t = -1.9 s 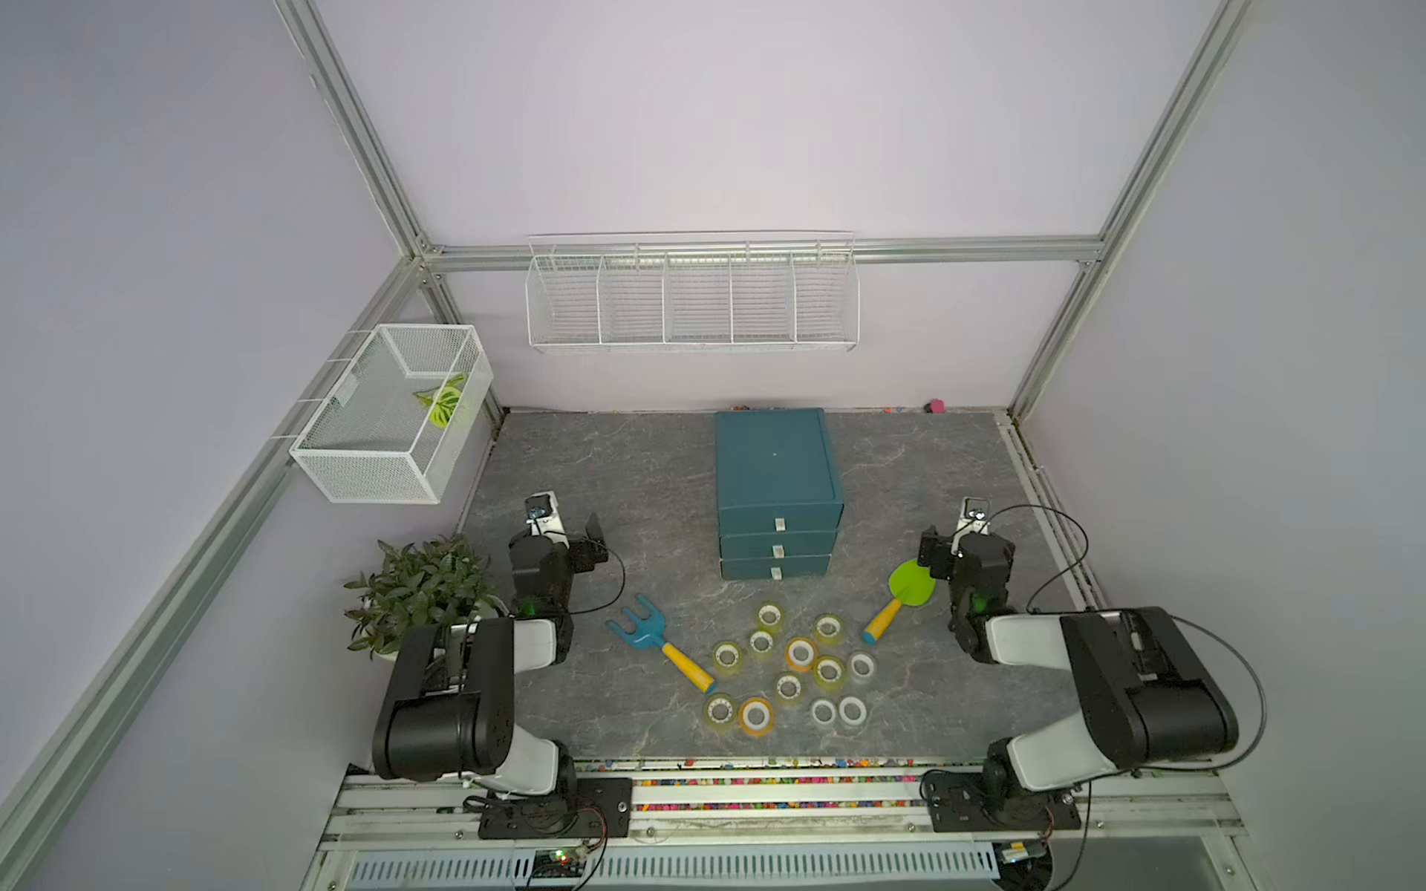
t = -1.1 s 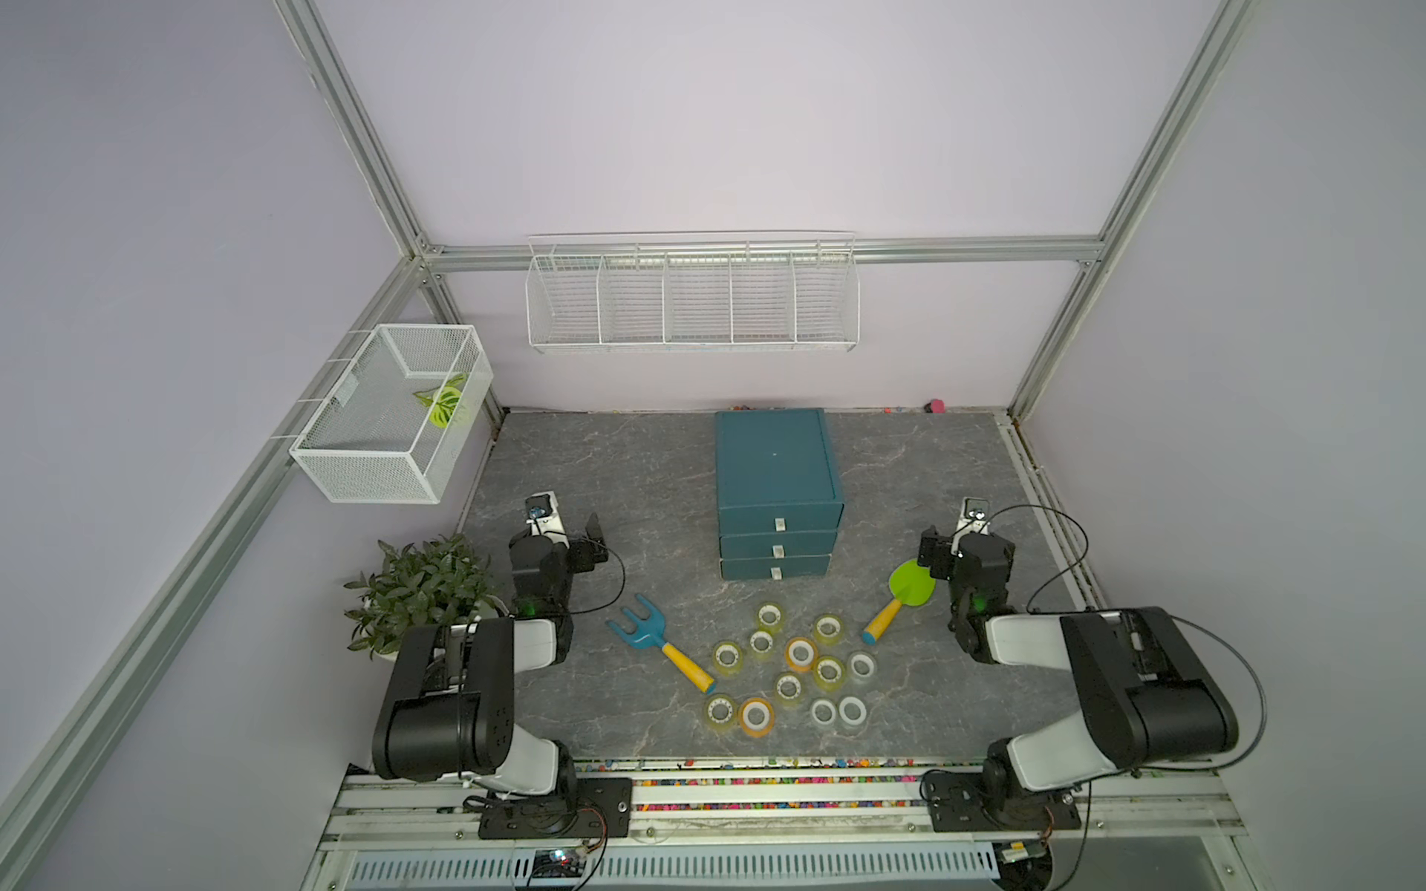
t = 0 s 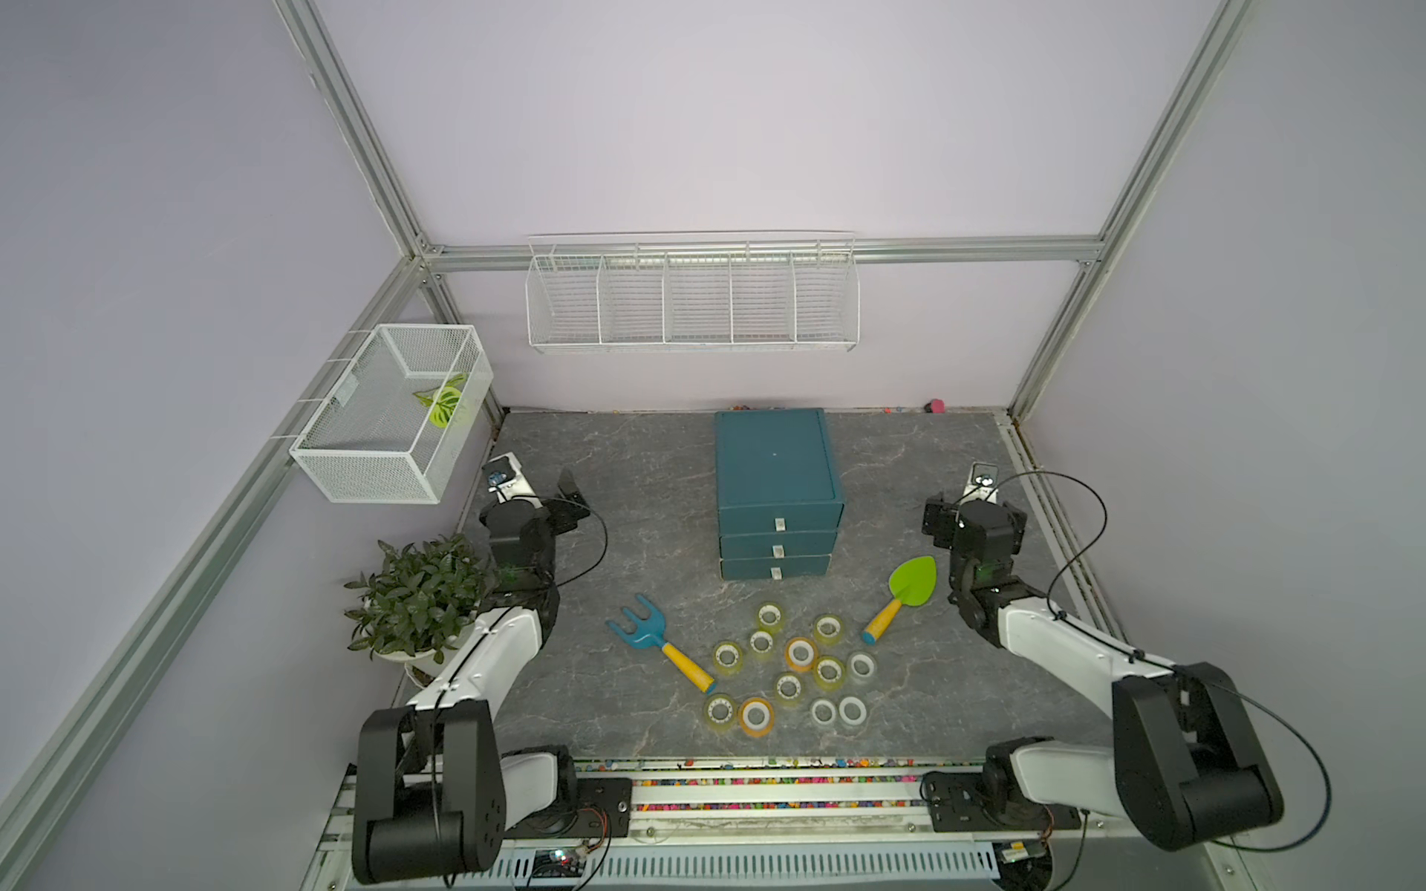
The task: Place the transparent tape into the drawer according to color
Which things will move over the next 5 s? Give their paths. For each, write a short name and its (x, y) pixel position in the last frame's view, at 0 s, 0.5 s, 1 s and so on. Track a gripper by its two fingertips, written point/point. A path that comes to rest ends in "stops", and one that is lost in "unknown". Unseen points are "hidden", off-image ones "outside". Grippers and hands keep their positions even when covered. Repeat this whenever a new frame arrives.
teal drawer with pull tab: (780, 517) (780, 517) (780, 517) (780, 517) (787, 511) (792, 508) (793, 508) (793, 508) (799, 514) (805, 521) (812, 529)
robot's left gripper: (512, 493)/(567, 473) (505, 495)/(542, 457) (609, 469)/(649, 447) (670, 484)/(709, 471) (687, 484)/(724, 475) (702, 489)/(735, 482) (707, 492)/(738, 485) (709, 493)/(740, 486) (712, 494)/(741, 488) stops
robot's right gripper: (941, 495)/(1003, 505) (968, 510)/(1021, 540) (918, 525)/(963, 541) (845, 557)/(886, 558) (843, 510)/(881, 517) (852, 508)/(880, 519) (807, 527)/(823, 544) (798, 513)/(809, 530) (794, 510)/(796, 514) (804, 520)/(804, 521) (827, 554)/(828, 555)

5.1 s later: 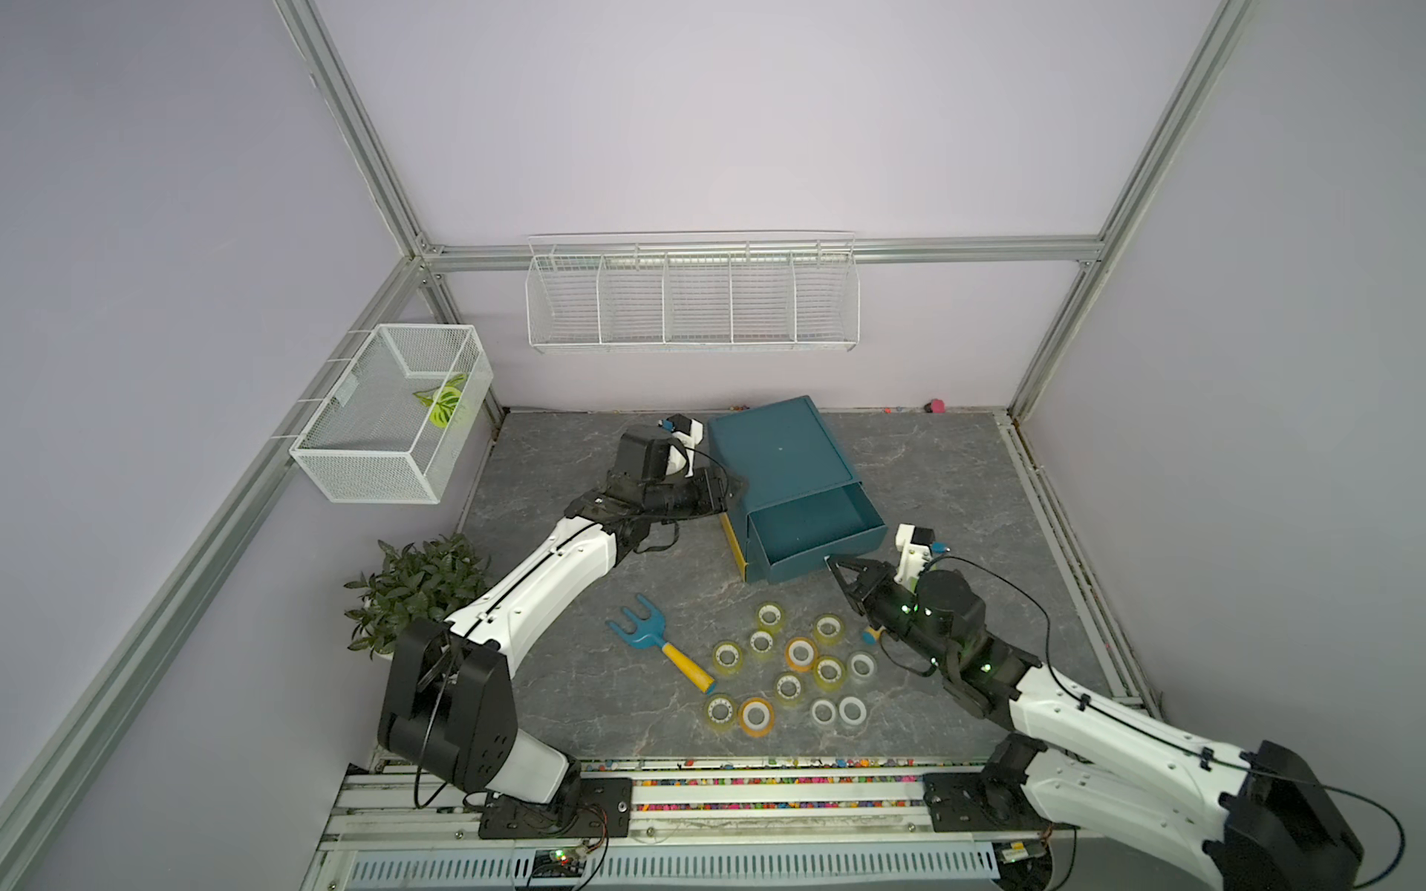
teal drawer cabinet: (782, 483) (784, 485) (784, 486) (784, 486) (775, 481) (759, 473) (744, 466) stops
teal drawer with pull tab: (813, 530) (821, 538) (824, 541) (824, 541) (815, 534) (800, 522) (787, 510) stops
robot's left gripper: (722, 492)/(747, 485) (723, 490)/(748, 484) (716, 492)/(745, 484) (699, 485)/(732, 478) (692, 491)/(727, 486) (690, 494)/(725, 489) (684, 497)/(720, 491) (665, 503)/(706, 498) (650, 540)/(697, 533) (650, 549)/(697, 542) (650, 552)/(697, 544)
robot's right gripper: (830, 559)/(830, 560) (846, 572)/(846, 574) (868, 581)/(882, 599) (915, 535)/(943, 548) (869, 504)/(896, 507) (838, 487)/(860, 487) (804, 463)/(829, 461) (865, 484)/(897, 482) (854, 660)/(887, 654) (847, 654)/(882, 654) (841, 659)/(877, 660)

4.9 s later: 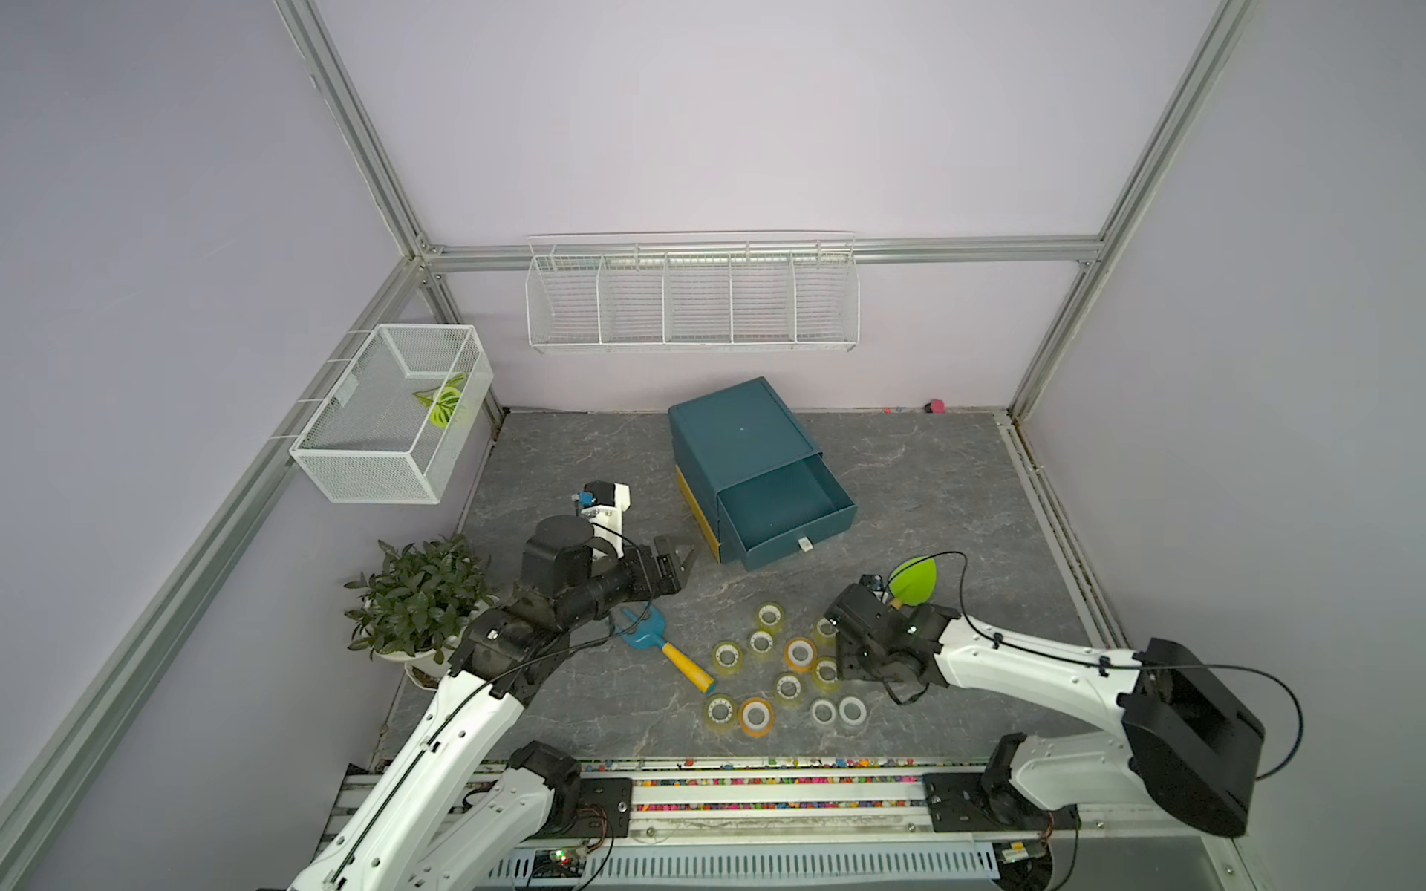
clear tape roll: hidden hidden hidden (829, 541) hidden hidden hidden (795, 526) stops
robot's left gripper: (650, 551)/(697, 543) (650, 552)/(698, 545) (651, 553)/(698, 545) (650, 560)/(698, 552) (648, 566)/(696, 557) (651, 576)/(697, 568) (677, 601)/(722, 599) (714, 662)/(761, 668) (780, 676)/(823, 702) (811, 700)/(844, 732) (808, 701)/(837, 731)
robot's right gripper: (841, 657)/(877, 658) (861, 662)/(893, 666) (857, 654)/(884, 658) (840, 568)/(865, 564) (786, 495)/(814, 491) (782, 485)/(816, 480) (810, 495)/(855, 486) (857, 620)/(898, 609) (887, 658)/(928, 654) (901, 664)/(942, 661) (903, 663)/(945, 660)

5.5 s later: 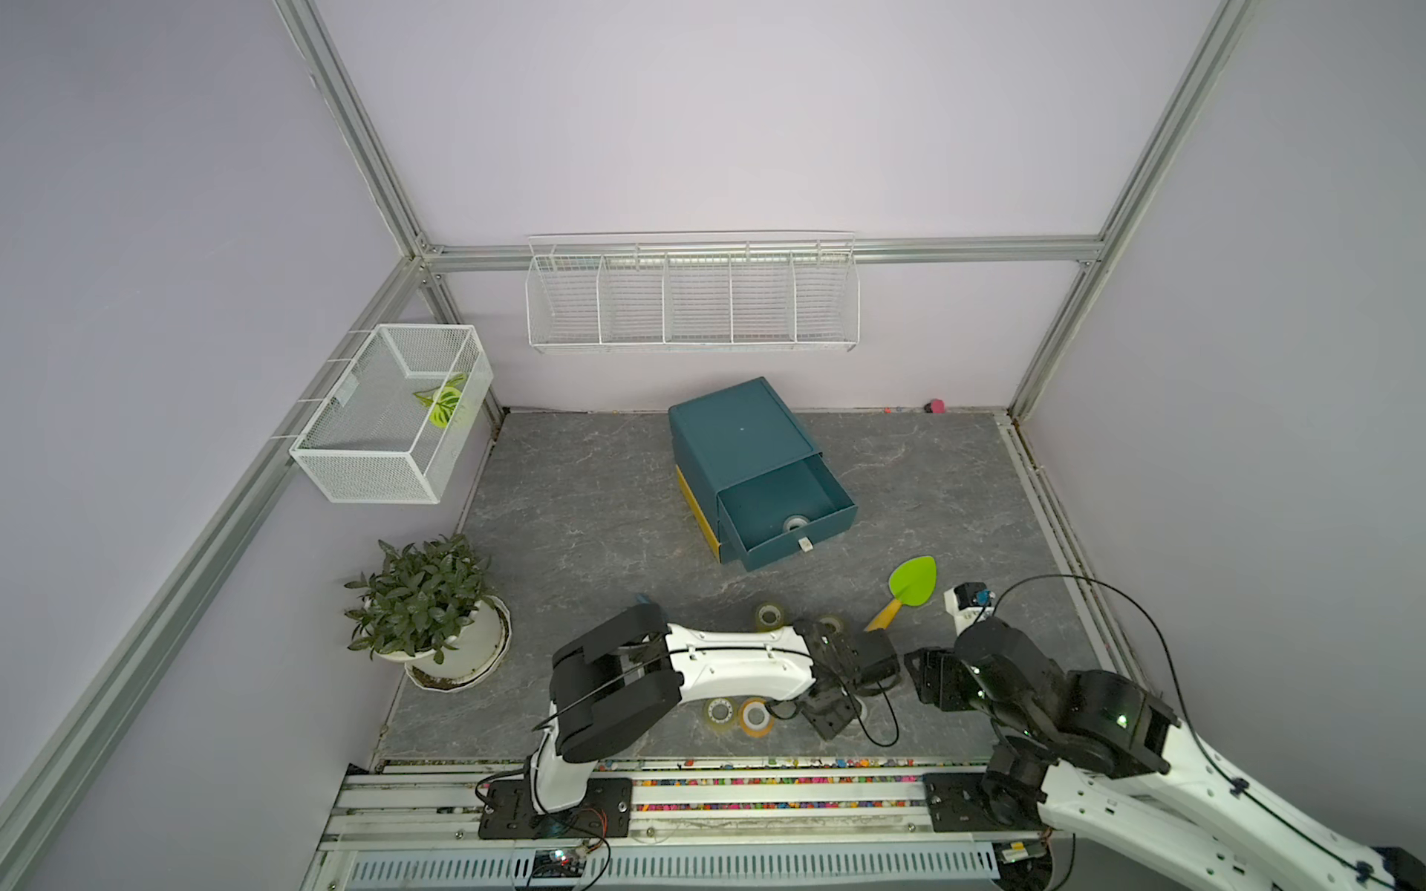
robot's left gripper: (811, 697)/(834, 724) (809, 695)/(829, 717) (818, 662)/(841, 683) (787, 506)/(815, 517) (796, 483)/(821, 491) (794, 476)/(835, 490) (742, 491)/(803, 511) (686, 558)/(744, 573) (682, 564)/(740, 577) (679, 564)/(738, 577) (673, 572)/(733, 582)
robot's right gripper: (907, 658)/(949, 656) (909, 655)/(953, 655) (907, 653)/(950, 653) (899, 646)/(943, 647) (897, 643)/(942, 644) (893, 641)/(941, 643) (881, 656)/(928, 655) (847, 711)/(891, 698) (837, 716)/(877, 703) (837, 717)/(869, 707) (823, 712)/(849, 703)

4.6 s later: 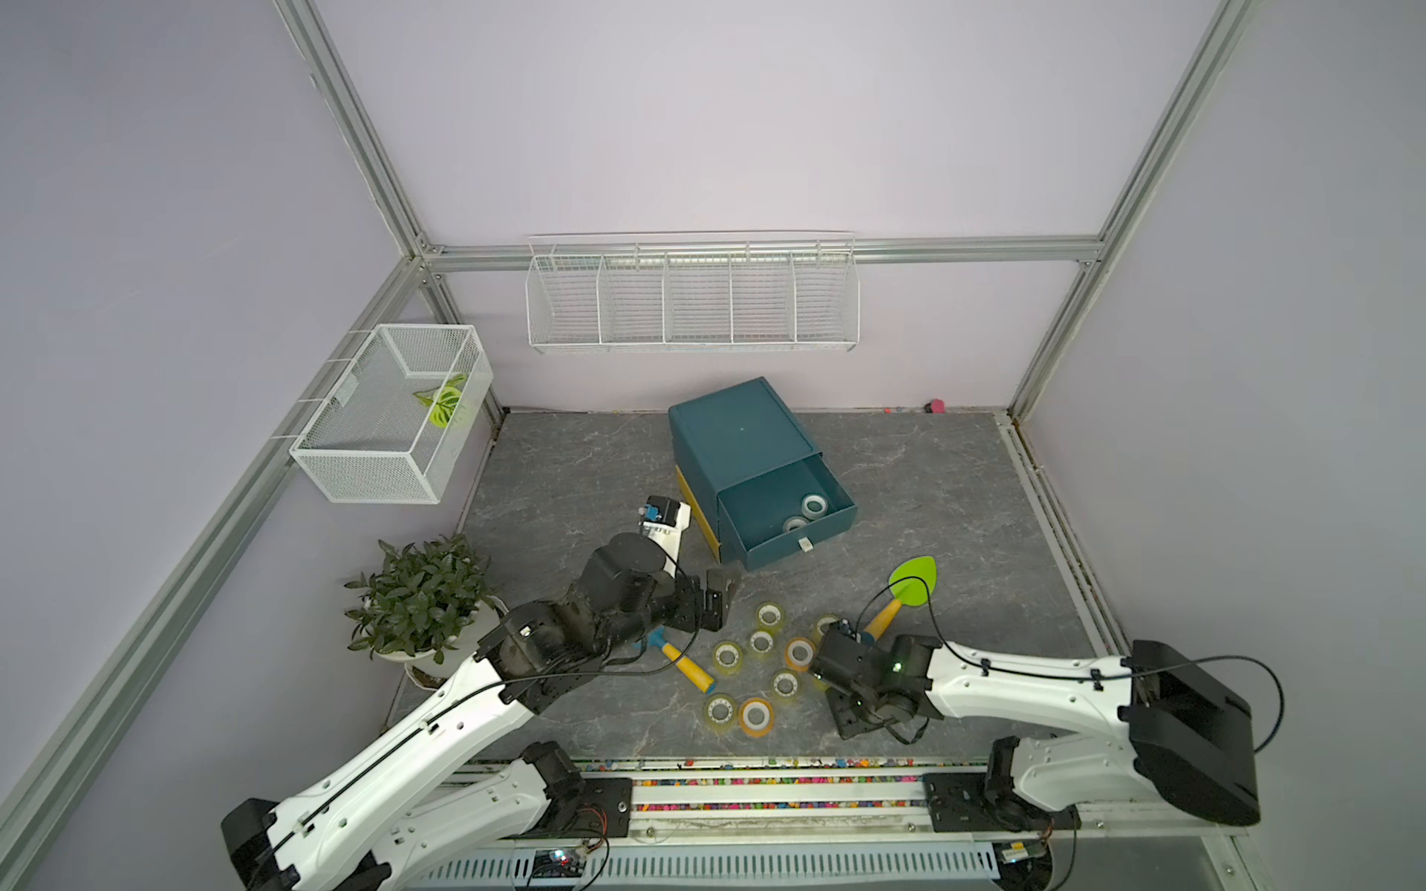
teal drawer with pull tab: (787, 510) (787, 510) (787, 510) (787, 510) (787, 510) (787, 510) (787, 510) (782, 506) (771, 486) stops
clear tape roll: hidden hidden (813, 588) (783, 507) (759, 487) (742, 483) (742, 483) hidden hidden hidden hidden
robot's left gripper: (678, 564)/(737, 576) (672, 574)/(731, 584) (657, 586)/(717, 591) (652, 575)/(713, 580) (657, 556)/(719, 559) (663, 477)/(722, 472) (676, 462)/(724, 456) (680, 472)/(724, 465) stops
robot's right gripper: (837, 717)/(868, 707) (819, 707)/(845, 698) (805, 599)/(829, 592) (781, 512)/(809, 506) (773, 503)/(812, 494) (807, 518)/(842, 511) (810, 565)/(837, 561) (781, 536)/(808, 532) (757, 498)/(783, 496) (754, 503)/(783, 501) (772, 539)/(794, 549)

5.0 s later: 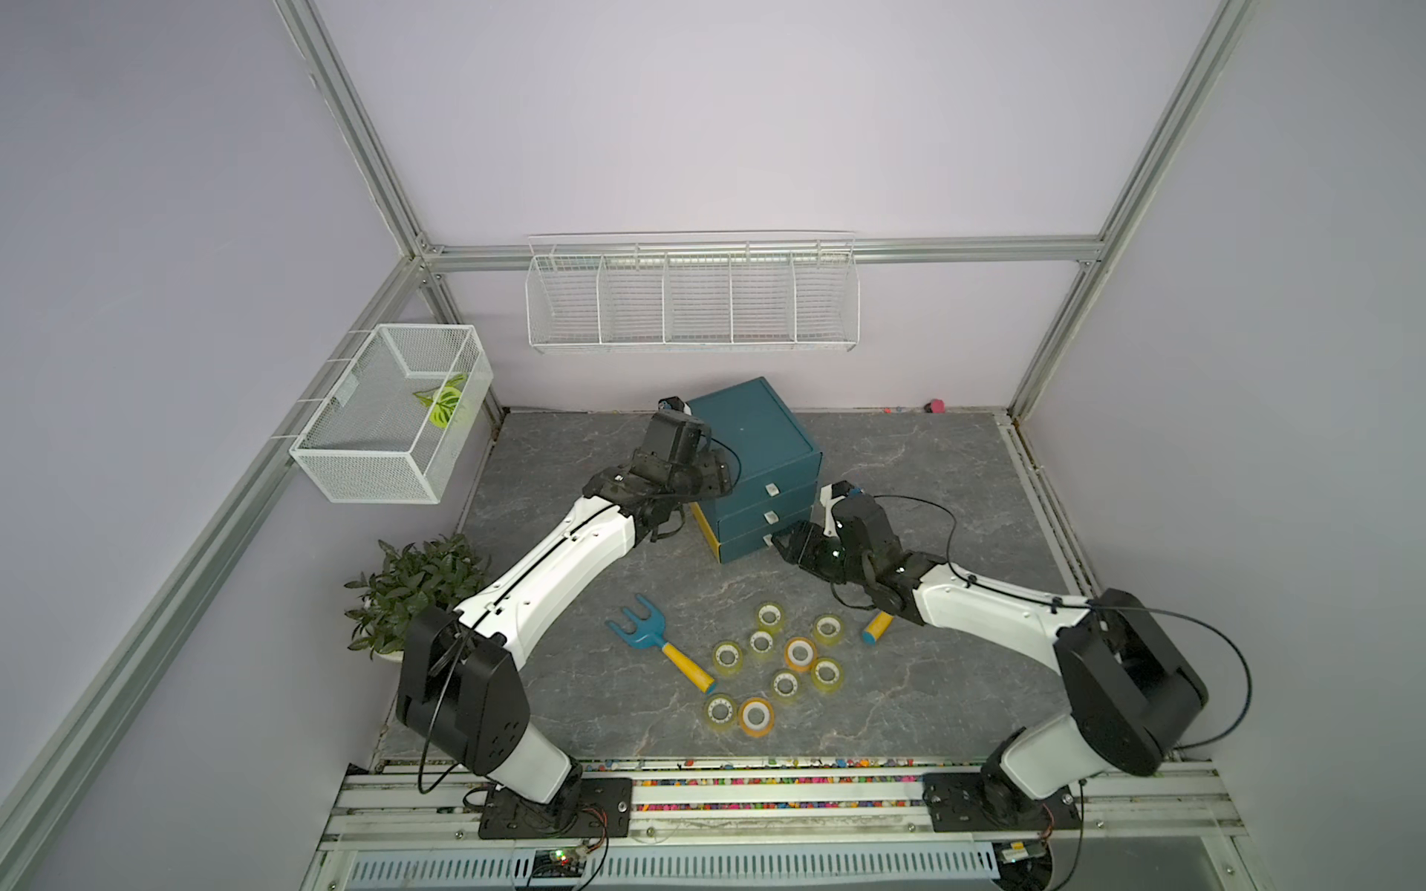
teal drawer with pull tab: (766, 512) (766, 512) (766, 512) (770, 516) (780, 527) (786, 534) stops
robot's left gripper: (684, 475)/(728, 468) (684, 475)/(728, 468) (685, 475)/(728, 469) (686, 476)/(729, 469) (685, 475)/(728, 469) (685, 475)/(728, 469) (679, 483)/(734, 475) (666, 519)/(723, 515) (653, 566)/(709, 562) stops
robot's right gripper: (772, 537)/(793, 547) (762, 519)/(772, 530) (764, 513)/(773, 524) (769, 516)/(770, 517) (791, 549)/(792, 550) (805, 571)/(806, 572) (813, 572)/(833, 586) (827, 631)/(857, 635) (826, 686)/(862, 677) stops

